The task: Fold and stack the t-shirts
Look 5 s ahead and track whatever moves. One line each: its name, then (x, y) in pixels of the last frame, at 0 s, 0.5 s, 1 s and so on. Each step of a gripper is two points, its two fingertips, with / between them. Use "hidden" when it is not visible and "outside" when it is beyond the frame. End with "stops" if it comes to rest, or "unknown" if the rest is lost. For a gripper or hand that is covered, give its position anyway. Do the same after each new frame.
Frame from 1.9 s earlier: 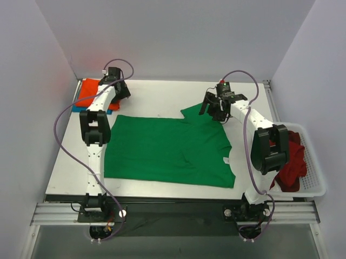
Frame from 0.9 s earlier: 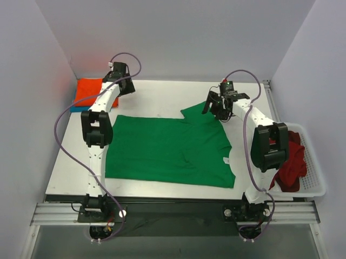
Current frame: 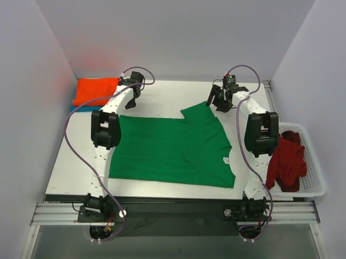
green t-shirt: (171, 148) (171, 148) (171, 148) (171, 148) (171, 148) (172, 145) (172, 139) (170, 140) (168, 144) stops
robot's left gripper: (119, 109)/(125, 109) (116, 114)/(122, 114) (116, 118)/(122, 117) (119, 118)/(120, 117) (119, 117)/(120, 117) (120, 116)/(120, 116) (120, 103)/(121, 103) (118, 116)/(118, 116) (112, 118)/(112, 118) (111, 110)/(111, 110) (112, 116)/(112, 116)
robot's right gripper: (207, 105)/(217, 110) (207, 103)/(217, 108) (207, 100)/(217, 104) (208, 103)/(216, 107) (204, 106)/(207, 107) (210, 106)/(211, 106) (219, 97)/(220, 98) (219, 111)/(221, 112) (220, 127)/(222, 128) (221, 122)/(223, 123) (221, 122)/(222, 123)

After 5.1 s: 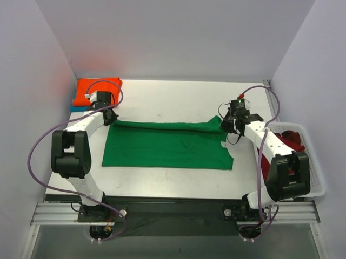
robot's left gripper: (112, 121)/(112, 121) (110, 128)/(110, 128) (110, 134)/(110, 133) (104, 134)/(107, 131) (126, 133)/(130, 130) (133, 135)/(137, 133) (134, 135)/(138, 133) (139, 134)/(144, 132) (162, 134)/(167, 133) (189, 154)/(190, 154) (181, 152)/(187, 153)
robot's right gripper: (221, 127)/(223, 128) (222, 134)/(223, 135) (220, 139)/(223, 140) (213, 138)/(222, 142) (196, 128)/(206, 130) (193, 135)/(196, 135) (190, 142)/(192, 142) (182, 155)/(190, 155) (202, 141)/(211, 142) (207, 159)/(215, 161) (213, 152)/(220, 156)

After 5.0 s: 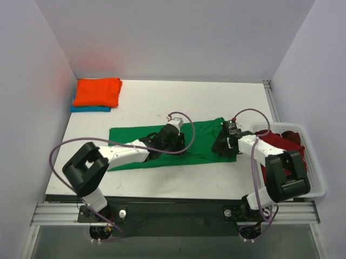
green t-shirt: (171, 145) (171, 137) (178, 137) (185, 145) (178, 146) (175, 144) (175, 144) (176, 143) (179, 140) stops
robot's left gripper: (179, 149)/(185, 150) (148, 147)/(153, 147) (164, 157)/(168, 157) (184, 161)/(189, 162) (167, 146)/(172, 146) (156, 149)/(162, 148) (137, 175)/(144, 173) (148, 179)/(150, 178) (153, 179)/(157, 179) (150, 185)/(155, 185) (154, 187)/(154, 187)
robot's right gripper: (213, 150)/(220, 154) (206, 116)/(213, 120) (206, 118)/(215, 121) (207, 120)/(216, 123) (185, 115)/(197, 115) (191, 107)/(205, 109) (192, 165)/(205, 166) (190, 174)/(195, 175) (194, 169)/(203, 171) (200, 186)/(209, 188) (200, 189)/(202, 190)

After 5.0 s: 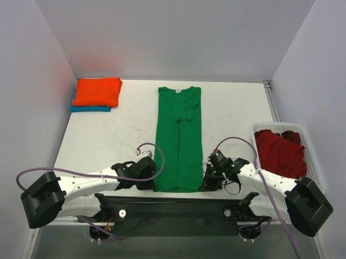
green t-shirt: (179, 140) (178, 133) (179, 126) (180, 122) stops
robot's left gripper: (154, 187)/(154, 187) (158, 165)/(158, 165) (162, 137)/(162, 137) (160, 126)/(160, 126) (159, 123)/(160, 123) (162, 117)/(162, 117) (166, 122)/(166, 122) (164, 120)/(164, 120) (162, 115)/(163, 114) (163, 146)/(163, 146) (157, 148)/(157, 148)
robot's right gripper: (200, 189)/(202, 190) (197, 167)/(198, 168) (195, 134)/(196, 135) (199, 124)/(201, 124) (198, 121)/(202, 123) (189, 120)/(191, 120) (183, 121)/(184, 122) (190, 118)/(191, 119) (188, 116)/(190, 117) (185, 147)/(186, 148) (195, 150)/(197, 152)

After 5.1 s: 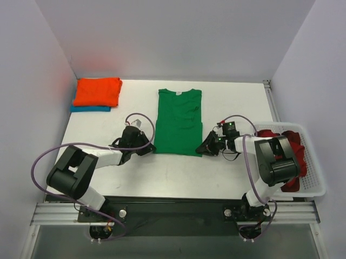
green t-shirt: (179, 123) (180, 124) (180, 124) (180, 129) (180, 141) (176, 146) (175, 138) (175, 129) (175, 129) (175, 131) (176, 157)
robot's left gripper: (155, 148)/(155, 148) (147, 150)/(154, 147) (152, 153)/(158, 150) (158, 152)/(158, 152) (158, 164)/(158, 164) (150, 167)/(150, 167) (150, 128)/(150, 128) (146, 120)/(155, 112) (145, 120)/(156, 114) (152, 132)/(161, 128) (150, 158)/(160, 154)
robot's right gripper: (197, 150)/(198, 152) (202, 148)/(208, 152) (200, 155)/(206, 159) (199, 153)/(201, 154) (205, 169)/(206, 170) (206, 162)/(208, 163) (200, 127)/(201, 128) (197, 110)/(205, 115) (193, 120)/(201, 122) (193, 126)/(197, 127) (196, 151)/(202, 152)

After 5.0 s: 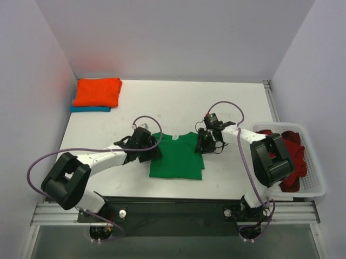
green t-shirt: (176, 156) (176, 157) (176, 157) (176, 149) (175, 141) (175, 135) (176, 134) (178, 130) (175, 128) (166, 126) (144, 116)
robot's left gripper: (151, 158)/(161, 155) (145, 142)/(155, 140) (151, 143)/(155, 142) (157, 132)/(157, 132) (148, 124)/(159, 120) (148, 131)/(162, 128) (150, 132)/(162, 129) (153, 129)/(163, 126) (155, 123)/(159, 122) (147, 118)/(147, 118) (120, 92)/(120, 92)
robot's right gripper: (196, 150)/(201, 152) (197, 142)/(203, 143) (197, 143)/(201, 144) (198, 132)/(199, 133) (199, 120)/(205, 122) (191, 131)/(199, 132) (196, 134)/(199, 135) (197, 124)/(199, 125) (196, 124)/(199, 125) (190, 132)/(199, 134) (189, 145)/(199, 146)

